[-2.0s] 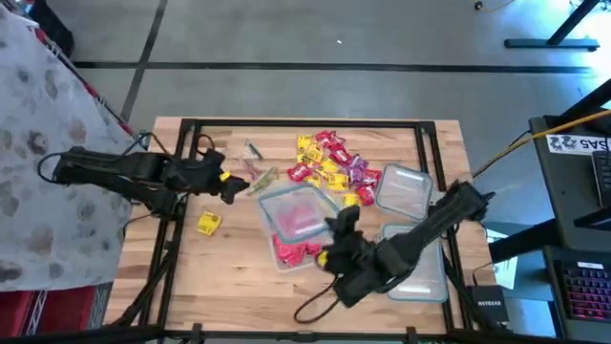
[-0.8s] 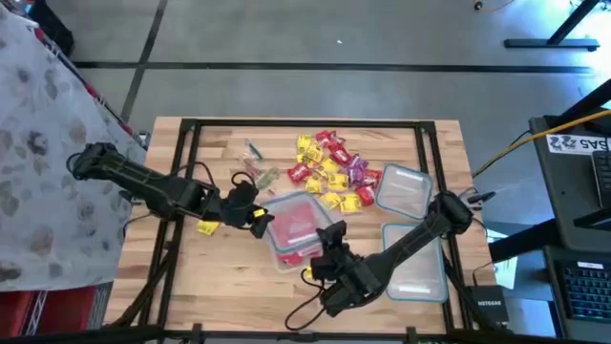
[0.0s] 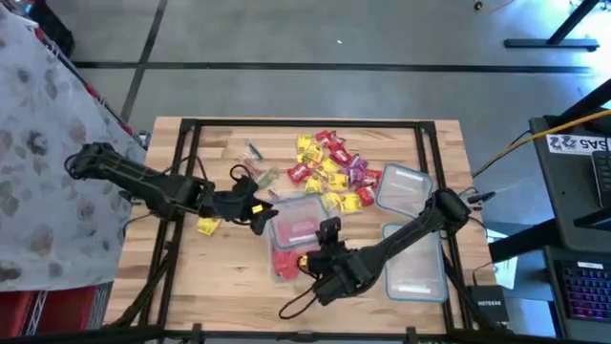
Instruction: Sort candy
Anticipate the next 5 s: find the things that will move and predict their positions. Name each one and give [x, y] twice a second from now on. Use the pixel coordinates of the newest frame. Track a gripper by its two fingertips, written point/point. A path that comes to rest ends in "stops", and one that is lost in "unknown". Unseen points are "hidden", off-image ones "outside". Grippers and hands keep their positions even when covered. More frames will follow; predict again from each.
clear lid with blue rim: [300, 221] [307, 207] [300, 199] [298, 196] [296, 194] [301, 185] [287, 196] [278, 208] [283, 210] [287, 211] [280, 207]
clear container of pink candies: [295, 247] [295, 258] [296, 258] [296, 250] [289, 219] [287, 213] stops
left gripper: [279, 211]/[276, 214] [267, 217]/[263, 208] [274, 234]/[268, 223] [274, 241]/[271, 236] [264, 226]/[264, 221] [241, 211]/[241, 206] [226, 198]/[226, 194] [231, 191]/[230, 188] [244, 186]/[242, 184] [252, 189]/[250, 187] [258, 187]/[256, 185]
right gripper: [317, 232]/[322, 233] [326, 219]/[330, 221] [322, 210]/[327, 213] [321, 208]/[325, 211] [320, 205]/[325, 208] [322, 195]/[327, 198] [308, 198]/[311, 201] [301, 205]/[304, 208] [309, 205]/[312, 208] [313, 208]/[316, 211] [306, 203]/[309, 205]

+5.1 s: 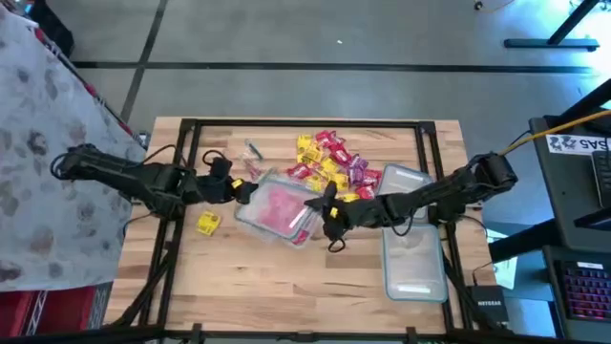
clear lid with blue rim: [278, 206] [276, 191] [276, 188] [281, 194] [284, 197] [286, 199] [290, 201] [295, 202] [297, 205] [296, 212] [292, 221]
clear container of pink candies: [284, 212] [282, 203] [281, 202] [281, 202] [282, 202] [283, 203] [286, 204] [291, 205] [293, 208] [294, 215] [292, 223]
left gripper: [259, 186]/[257, 184] [260, 186]/[258, 184] [260, 186]/[258, 184] [264, 192]/[262, 189] [266, 195]/[264, 192] [263, 197]/[261, 194] [259, 201]/[258, 198] [259, 204]/[258, 200] [262, 208]/[261, 204] [268, 214]/[268, 210] [270, 223]/[271, 218]
right gripper: [305, 202]/[307, 204] [301, 190]/[304, 193] [299, 187]/[302, 190] [302, 193]/[306, 193] [307, 199]/[313, 195] [316, 206]/[323, 193] [327, 209]/[332, 192] [335, 211]/[340, 191] [336, 214]/[340, 193] [327, 218]/[328, 197] [318, 226]/[316, 204]

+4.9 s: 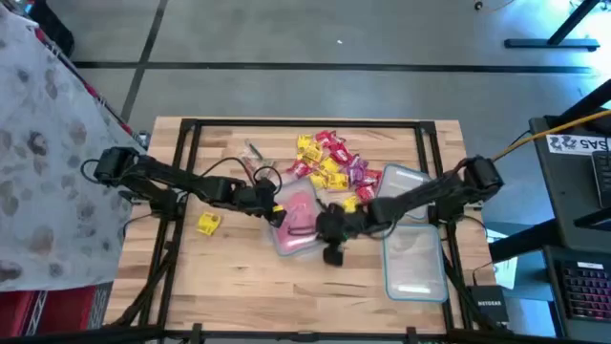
clear lid with blue rim: [295, 218] [280, 228] [270, 229] [267, 232] [266, 237] [264, 243] [264, 246] [266, 250] [266, 253] [272, 235] [279, 227]
clear container of pink candies: [294, 220] [282, 230] [272, 232] [269, 234] [267, 239] [266, 244] [266, 247] [267, 251] [267, 253] [274, 237] [279, 228]
left gripper: [273, 219]/[273, 214] [258, 234]/[259, 230] [248, 244]/[249, 239] [248, 252]/[249, 247] [246, 257]/[248, 253] [245, 263]/[247, 259] [244, 267]/[246, 263] [244, 269]/[246, 265] [243, 270]/[244, 266] [250, 264]/[252, 260] [259, 256]/[261, 252]
right gripper: [320, 222]/[318, 200] [312, 228]/[310, 205] [305, 228]/[302, 206] [298, 237]/[294, 215] [297, 228]/[295, 205] [295, 219]/[296, 196] [293, 211]/[295, 188] [291, 207]/[292, 183] [293, 210]/[293, 187] [300, 219]/[298, 195] [304, 223]/[302, 199]

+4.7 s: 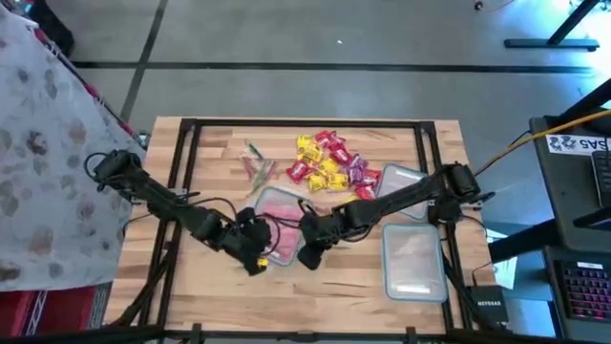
clear lid with blue rim: [278, 226] [279, 227] [280, 229] [282, 231] [283, 233] [281, 234] [278, 243] [279, 238] [281, 234] stops
clear container of pink candies: [279, 227] [280, 229] [281, 231] [282, 233] [283, 235] [281, 236] [278, 244] [279, 240] [282, 236] stops
left gripper: [255, 261]/[258, 257] [261, 252]/[264, 248] [267, 244]/[270, 240] [270, 242]/[272, 239] [272, 237]/[274, 233] [264, 240]/[267, 237] [258, 249]/[261, 246] stops
right gripper: [304, 224]/[301, 200] [304, 222]/[303, 198] [305, 221]/[305, 197] [314, 216]/[316, 192] [315, 225]/[316, 202] [311, 226]/[310, 203] [313, 207]/[315, 183] [307, 215]/[308, 191] [315, 201]/[317, 177] [319, 229]/[314, 206] [310, 245]/[306, 224]

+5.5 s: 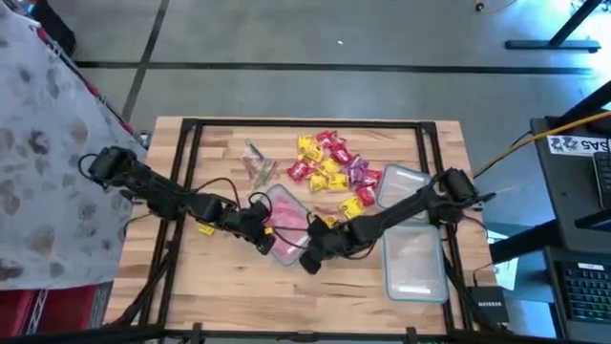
clear lid with blue rim: [284, 225] [284, 240] [283, 244] [276, 235] [270, 226] [270, 228] [270, 235] stops
clear container of pink candies: [284, 227] [288, 244] [289, 249] [280, 238] [271, 228] [271, 230] [271, 236] stops
left gripper: [262, 243]/[264, 239] [264, 248]/[266, 244] [260, 246]/[263, 242] [261, 241]/[264, 237] [262, 243]/[265, 239] [255, 246]/[258, 242] [248, 244]/[251, 240] [254, 243]/[257, 239] [263, 247]/[265, 244] stops
right gripper: [310, 235]/[309, 213] [320, 220]/[322, 198] [321, 223]/[324, 201] [316, 235]/[316, 213] [311, 223]/[312, 201] [308, 204]/[310, 181] [308, 218]/[306, 195] [315, 223]/[315, 200] [311, 214]/[312, 191] [315, 206]/[318, 183] [318, 199]/[324, 176]

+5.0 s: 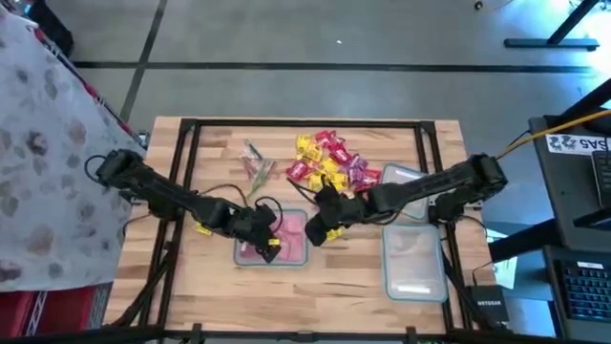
clear lid with blue rim: [271, 237] [271, 238] [276, 245] [279, 246] [284, 247] [285, 248] [285, 249] [281, 252] [269, 260] [254, 269] [239, 279]
clear container of pink candies: [271, 238] [271, 239] [276, 246] [279, 247] [284, 248] [285, 249] [285, 250] [282, 253] [270, 261] [255, 270] [241, 280]
left gripper: [264, 248]/[267, 245] [260, 249]/[263, 245] [259, 249]/[262, 245] [260, 248]/[263, 245] [264, 251]/[266, 247] [265, 251]/[267, 247] [265, 252]/[268, 248] [262, 254]/[265, 250] [251, 262]/[254, 258] [237, 271]/[241, 267] [223, 280]/[227, 276]
right gripper: [318, 199]/[324, 176] [306, 190]/[313, 168] [309, 226]/[307, 204] [313, 219]/[316, 196] [301, 204]/[304, 182] [303, 208]/[305, 186] [305, 213]/[306, 190] [305, 216]/[304, 194] [307, 216]/[307, 194] [311, 215]/[312, 193] [314, 214]/[316, 192]

